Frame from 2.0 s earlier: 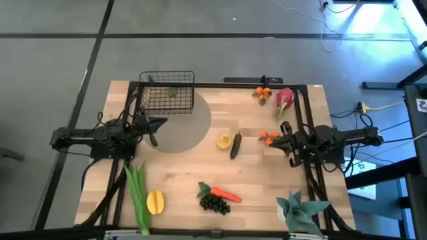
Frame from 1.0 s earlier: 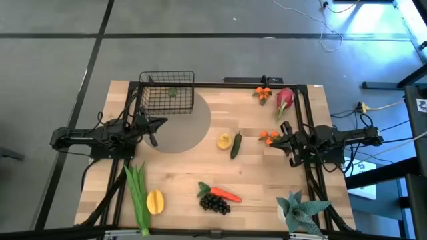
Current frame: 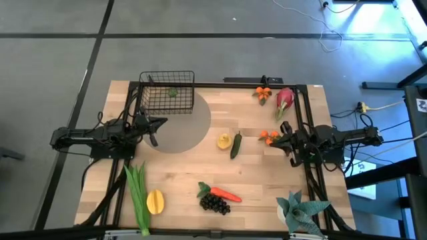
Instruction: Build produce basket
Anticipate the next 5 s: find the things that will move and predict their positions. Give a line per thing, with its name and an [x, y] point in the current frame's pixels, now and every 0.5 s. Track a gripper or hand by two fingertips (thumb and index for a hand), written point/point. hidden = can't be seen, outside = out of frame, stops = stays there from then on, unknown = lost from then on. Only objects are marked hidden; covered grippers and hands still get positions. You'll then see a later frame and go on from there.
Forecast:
robot's left gripper: [167, 119]/[167, 119] [167, 119]/[167, 119] [167, 119]/[167, 119] [167, 119]/[167, 119] [163, 115]/[163, 115] [160, 112]/[160, 112] [158, 120]/[158, 120] [158, 120]/[158, 120] [158, 120]/[158, 120] [158, 120]/[158, 120] [157, 131]/[157, 131]
robot's right gripper: [270, 145]/[270, 145] [274, 129]/[274, 129] [269, 122]/[269, 122] [262, 126]/[262, 126] [257, 124]/[257, 124] [257, 124]/[257, 124] [257, 121]/[257, 121] [256, 124]/[259, 117] [242, 134]/[243, 125] [235, 139]/[235, 130] [233, 143]/[232, 134]

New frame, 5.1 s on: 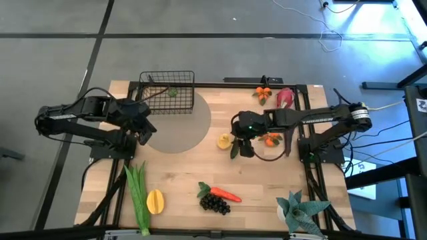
yellow pear: [224, 141] [224, 141] [224, 141] [224, 141] [218, 130] [204, 100] [189, 85] [175, 92] [181, 92] [182, 88] [183, 86]
hand on the left: outside outside outside outside outside outside [49, 162]/[57, 157] [65, 135]/[73, 135] [59, 98]/[65, 103] [77, 80]/[82, 86] [97, 59]/[99, 64]
hand on the right: outside outside outside outside outside outside outside outside [60, 54]/[67, 52] [81, 48]/[87, 45] [102, 36]/[109, 35]
robot's left gripper: [157, 130]/[157, 130] [157, 130]/[157, 130] [157, 130]/[157, 130] [157, 130]/[157, 130] [157, 130]/[157, 130] [158, 125]/[158, 125] [157, 118]/[157, 118] [156, 115]/[156, 115] stops
robot's right gripper: [231, 143]/[231, 134] [224, 144]/[223, 136] [224, 142]/[223, 137] [224, 138]/[224, 138] [219, 132]/[219, 132] [206, 94]/[206, 94] [191, 77]/[191, 77] [177, 83]/[177, 83] [180, 84]/[180, 84] [182, 79]/[182, 79] [183, 78]/[183, 78]

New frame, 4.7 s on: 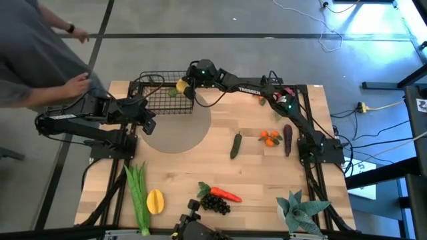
yellow pear: [183, 86] [183, 86] [183, 85] [175, 100] [174, 103] stops
hand on the left: [87, 74]/[91, 80] [103, 49]/[105, 54] [91, 67]/[91, 73] [151, 46]/[149, 54] [127, 29]/[125, 37] [108, 15]/[106, 23] [100, 9]/[95, 16] [80, 2]/[75, 6] outside outside outside
hand on the right: [82, 43]/[89, 41] [116, 32]/[123, 31] outside outside outside outside outside outside outside outside outside
robot's left gripper: [156, 114]/[156, 114] [156, 114]/[156, 114] [156, 114]/[156, 114] [156, 114]/[156, 114] [156, 115]/[156, 115] [156, 115]/[156, 116] [149, 129]/[152, 130] [139, 155]/[144, 155] [134, 171]/[139, 172] stops
robot's right gripper: [183, 78]/[183, 78] [183, 78]/[183, 78] [184, 77]/[184, 77] [183, 78]/[184, 76] [181, 73]/[181, 72] [192, 81]/[192, 81] [210, 89]/[210, 89] [231, 94]/[231, 94] [240, 93]/[240, 93] stops

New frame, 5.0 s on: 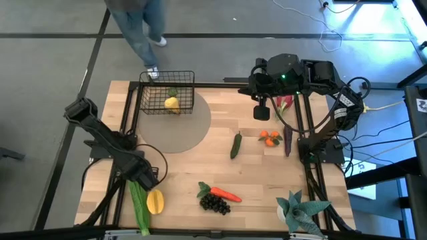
long green leafy vegetable: [139, 197] [139, 197] [140, 197] [142, 196] [152, 175] [166, 134] [160, 85] [162, 79] [169, 81] [179, 75] [169, 75]
hand on the left: outside [89, 3]/[86, 9] [125, 4]/[122, 10] [161, 5]/[158, 11] [174, 6]/[169, 13] [186, 2]/[182, 6] outside outside [176, 18]/[174, 24] [161, 5]/[159, 9] outside
hand on the right: outside outside outside [213, 3]/[217, 7] [218, 15]/[222, 21] [219, 29]/[223, 33] [197, 30]/[195, 38] [196, 34]/[195, 42] [211, 38]/[212, 45] [250, 36]/[253, 42] [254, 34]/[256, 40]
robot's left gripper: [133, 173]/[137, 173] [130, 169]/[135, 169] [135, 171]/[138, 171] [143, 168]/[143, 168] [147, 156]/[147, 156] [165, 128]/[165, 128] [157, 75]/[157, 75] [148, 61]/[148, 61] [174, 58]/[174, 58] [178, 50]/[178, 50] [173, 50]/[173, 50]

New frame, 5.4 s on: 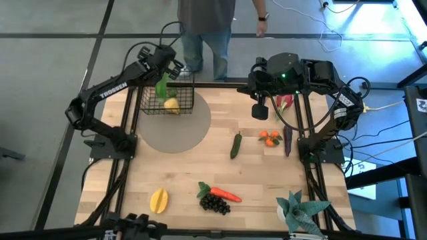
long green leafy vegetable: [161, 75] [152, 70] [148, 72] stops
hand on the left: outside [186, 11]/[183, 19] [172, 14]/[169, 21] [177, 15]/[174, 22] [170, 6]/[167, 11] outside outside [202, 29]/[199, 36] outside outside outside
hand on the right: [258, 33]/[259, 38] [205, 29]/[207, 36] [234, 43]/[238, 50] [226, 42]/[229, 51] [232, 39]/[241, 47] [223, 50]/[231, 56] [213, 61]/[221, 66] [201, 38]/[205, 43] [221, 30]/[225, 36] [250, 27]/[253, 33] outside
robot's left gripper: [162, 56]/[162, 56] [151, 55]/[151, 55] [149, 59]/[149, 59] [146, 58]/[146, 58] [144, 58]/[144, 58] [143, 58]/[143, 58] [144, 58]/[144, 58] [140, 57]/[142, 57] [138, 56]/[141, 57] [139, 57]/[142, 59] [141, 60]/[144, 61]
robot's right gripper: [238, 91]/[238, 91] [238, 91]/[238, 91] [238, 91]/[238, 91] [238, 91]/[238, 91] [238, 91]/[238, 91] [241, 83]/[241, 83] stops

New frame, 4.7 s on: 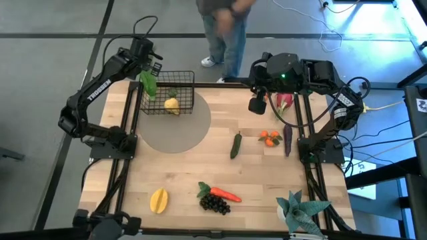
hand on the right: [218, 29]/[222, 37] outside outside [260, 31]/[264, 36] outside outside outside outside outside [253, 5]/[256, 9] outside
robot's left gripper: [141, 58]/[144, 59] [141, 60]/[144, 61] [141, 60]/[142, 60] [137, 58]/[140, 60] [144, 59]/[147, 61] [162, 82]/[164, 85] [157, 96]/[159, 99] [158, 99]/[159, 102] stops
robot's right gripper: [241, 83]/[241, 83] [241, 83]/[241, 83] [241, 83]/[241, 83] [241, 83]/[241, 83] [243, 84]/[243, 84] [253, 92]/[253, 92] [256, 112]/[256, 112] [269, 133]/[269, 133] [269, 140]/[271, 137] stops

